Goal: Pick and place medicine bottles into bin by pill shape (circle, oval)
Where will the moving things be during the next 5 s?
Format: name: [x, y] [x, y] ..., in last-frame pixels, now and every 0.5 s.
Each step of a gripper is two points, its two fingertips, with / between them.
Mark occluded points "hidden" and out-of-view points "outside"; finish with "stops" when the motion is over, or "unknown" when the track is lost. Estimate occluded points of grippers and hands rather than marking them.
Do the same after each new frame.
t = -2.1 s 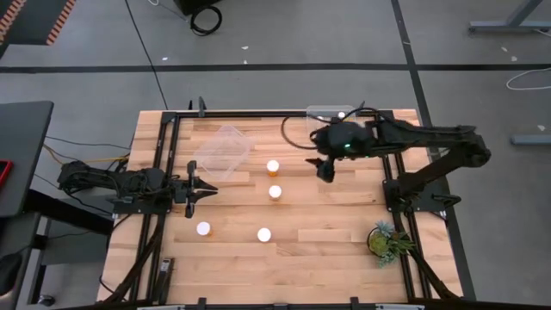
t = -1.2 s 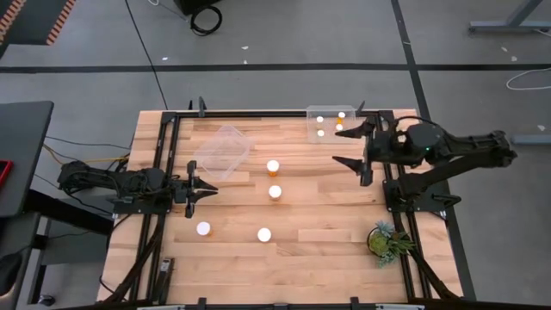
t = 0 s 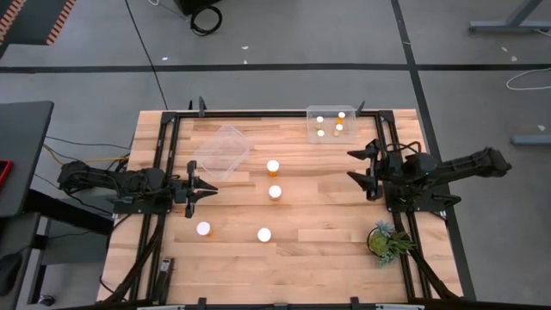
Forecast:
robot's left gripper: [219, 189]/[218, 192] [219, 189]/[218, 192] [218, 189]/[218, 192] [219, 189]/[218, 192] [218, 189]/[218, 192] [217, 192]/[217, 194] [204, 203]/[204, 205] [192, 217]/[193, 221] [178, 230]/[181, 241] [188, 222]/[191, 235] [190, 221]/[194, 235]

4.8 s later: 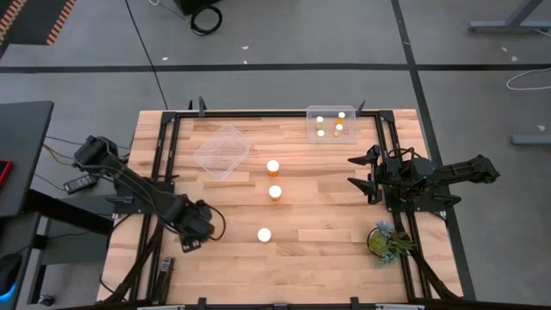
robot's left gripper: [188, 221]/[192, 233] [194, 221]/[199, 239] [197, 217]/[202, 237] [202, 216]/[208, 235] [203, 216]/[208, 235] [204, 220]/[207, 231] [212, 209]/[214, 221] [220, 192]/[222, 205] [228, 181]/[230, 192] [239, 171]/[239, 183] [240, 147]/[240, 159]

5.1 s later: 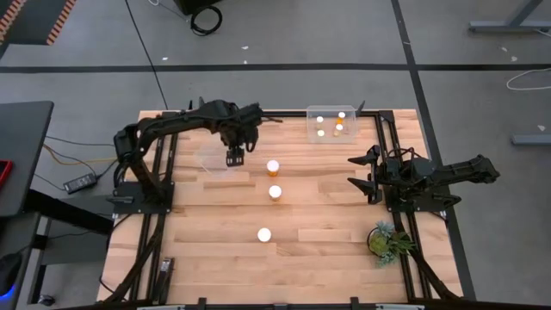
robot's left gripper: [238, 143]/[239, 155] [231, 128]/[233, 139] [231, 134]/[233, 144] [228, 133]/[232, 144] [225, 133]/[228, 146] [236, 128]/[239, 143] [252, 138]/[253, 153] [261, 154]/[260, 169] [267, 158]/[267, 173] stops

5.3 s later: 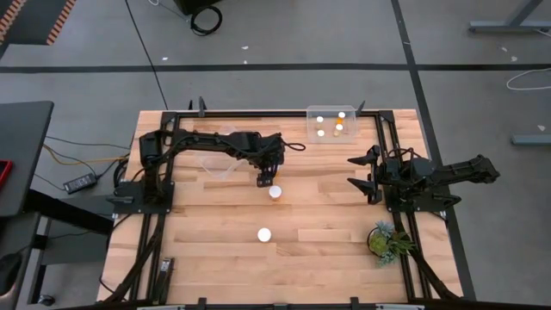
robot's left gripper: [271, 161]/[272, 175] [273, 161]/[274, 173] [271, 158]/[271, 170] [258, 159]/[259, 171] [244, 146]/[247, 158] [226, 135]/[230, 148] [214, 146]/[219, 158] [208, 151]/[214, 160] [205, 154]/[213, 163] [205, 153]/[213, 163] [221, 144]/[227, 156]

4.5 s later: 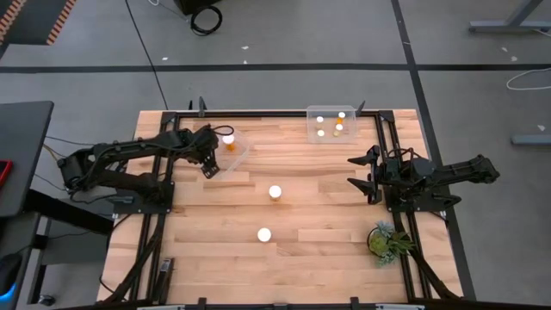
orange pill bottle with white cap: [275, 193] [275, 193] [275, 193] [275, 193] [275, 193] [275, 193] [275, 193] [275, 193] [275, 192] [269, 184] [259, 162]
robot's left gripper: [205, 153]/[213, 163] [221, 144]/[227, 156] [239, 165]/[240, 177] [247, 178]/[248, 192] [259, 183]/[258, 201] [270, 182]/[268, 201] [280, 183]/[276, 202] [279, 185]/[276, 200] [278, 185]/[276, 196] [270, 177]/[269, 189] [261, 154]/[261, 167]

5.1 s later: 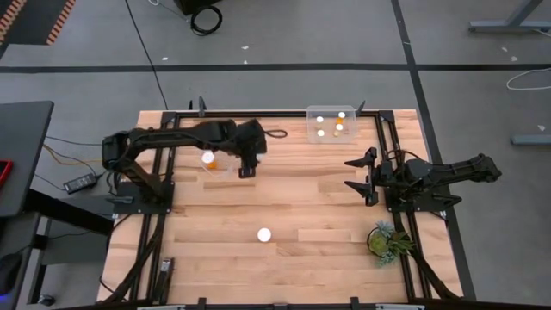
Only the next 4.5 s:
orange pill bottle with white cap: [257, 158] [244, 141] [240, 145] [239, 147] stops
robot's left gripper: [258, 149]/[258, 162] [241, 133]/[245, 144] [233, 136]/[237, 147] [233, 136]/[238, 147] [230, 146]/[234, 157] [235, 143]/[239, 154] [236, 141]/[241, 151] [236, 142]/[240, 153] [236, 141]/[240, 154] [242, 133]/[246, 148]

